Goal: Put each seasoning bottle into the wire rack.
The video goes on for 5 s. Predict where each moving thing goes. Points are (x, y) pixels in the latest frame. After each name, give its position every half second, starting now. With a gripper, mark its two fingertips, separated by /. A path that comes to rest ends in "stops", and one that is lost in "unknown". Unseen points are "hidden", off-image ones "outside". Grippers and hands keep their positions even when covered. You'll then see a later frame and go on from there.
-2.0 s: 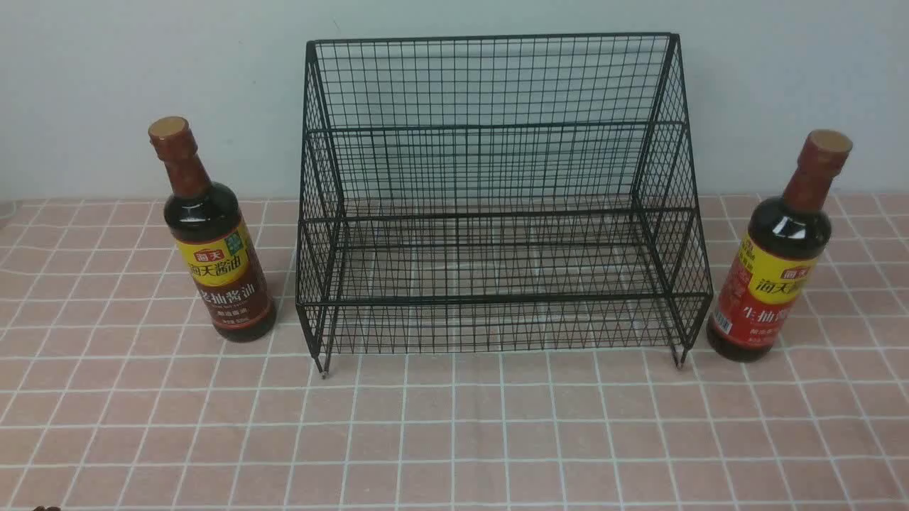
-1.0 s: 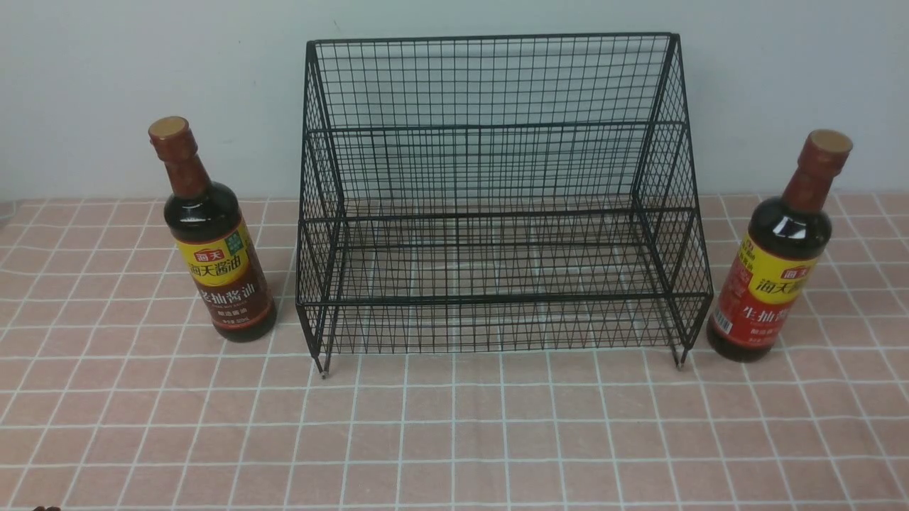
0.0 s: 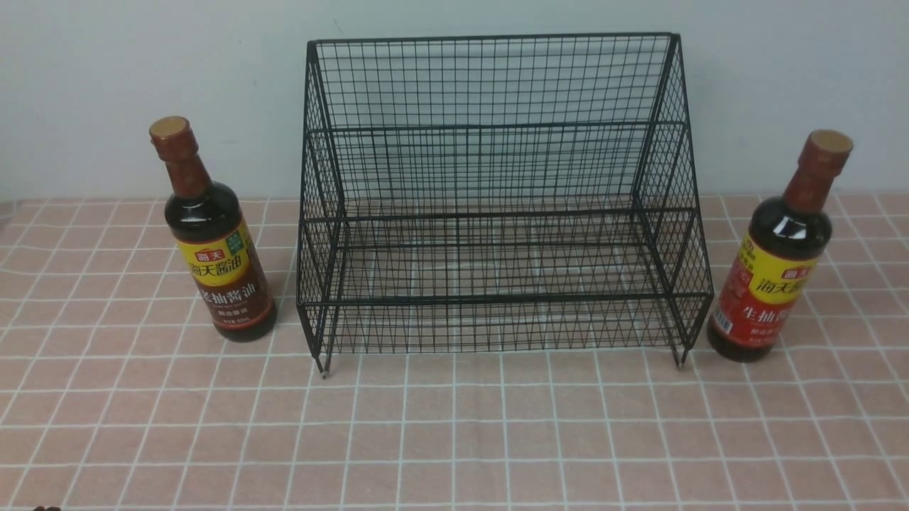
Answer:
red-label soy sauce bottle: (777, 253) (777, 253) (777, 253) (812, 230) (705, 97) (639, 101) (617, 164) (608, 174) (600, 175) stops
robot's right gripper: outside outside (779, 125)/(844, 121) (802, 132)/(840, 126) outside outside (613, 66)/(643, 65) (603, 47)/(646, 46) outside outside outside

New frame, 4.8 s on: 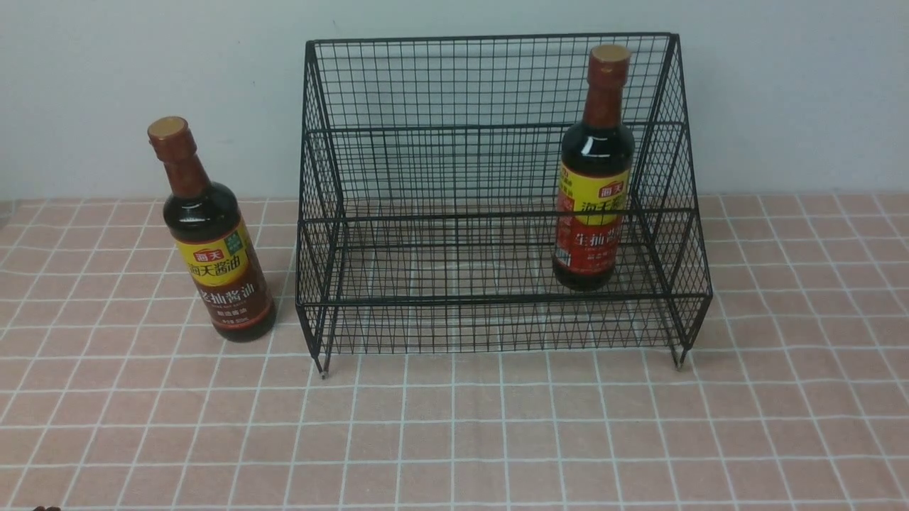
robot's left gripper: outside outside outside outside outside outside outside outside (46, 114)/(63, 113) (113, 110)/(186, 103) (185, 151)/(226, 147)

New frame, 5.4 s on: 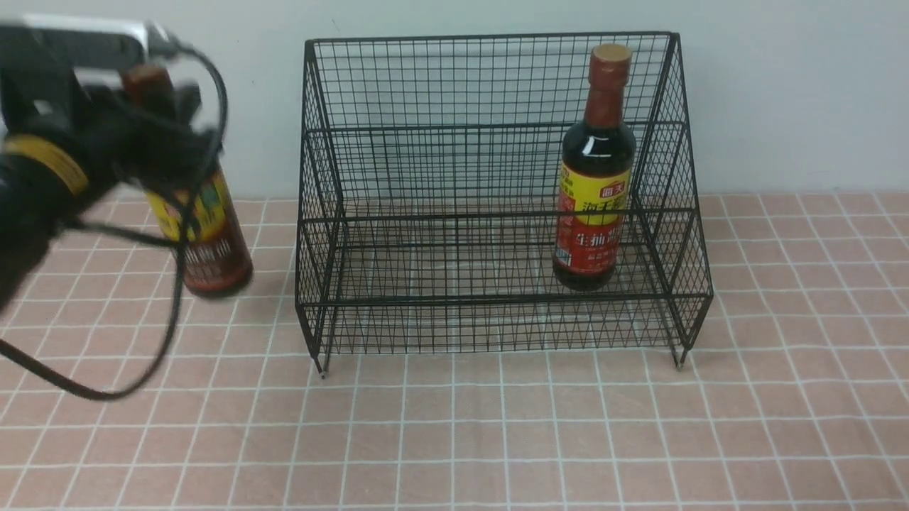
brown-label soy sauce bottle: (187, 187) (208, 69) (303, 58) (366, 77) (370, 118) (370, 125) (376, 129) stops
robot's left gripper: (156, 66)/(189, 68) outside outside outside (388, 20)/(415, 25) (381, 40)/(409, 43) (394, 25)/(424, 27) (383, 5)/(415, 8) outside outside outside

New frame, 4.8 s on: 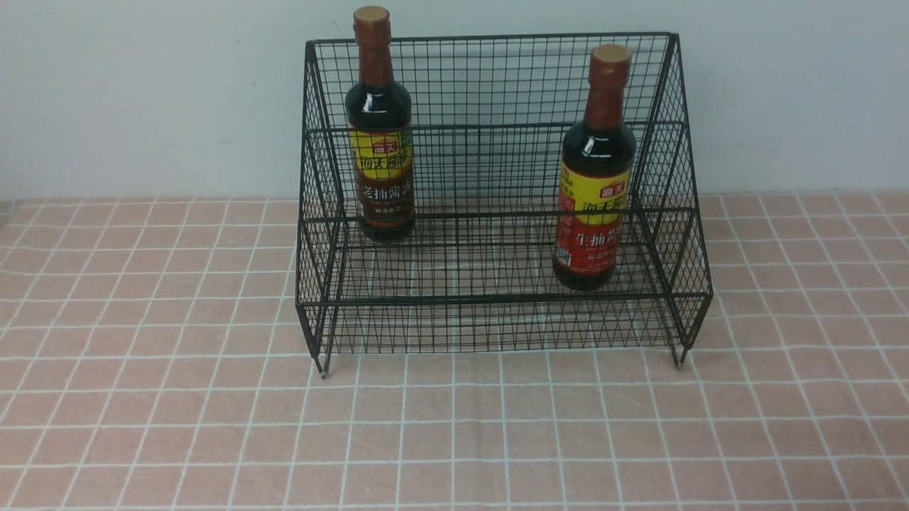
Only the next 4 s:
robot's left gripper: outside outside outside outside (43, 499)/(45, 500) outside stops

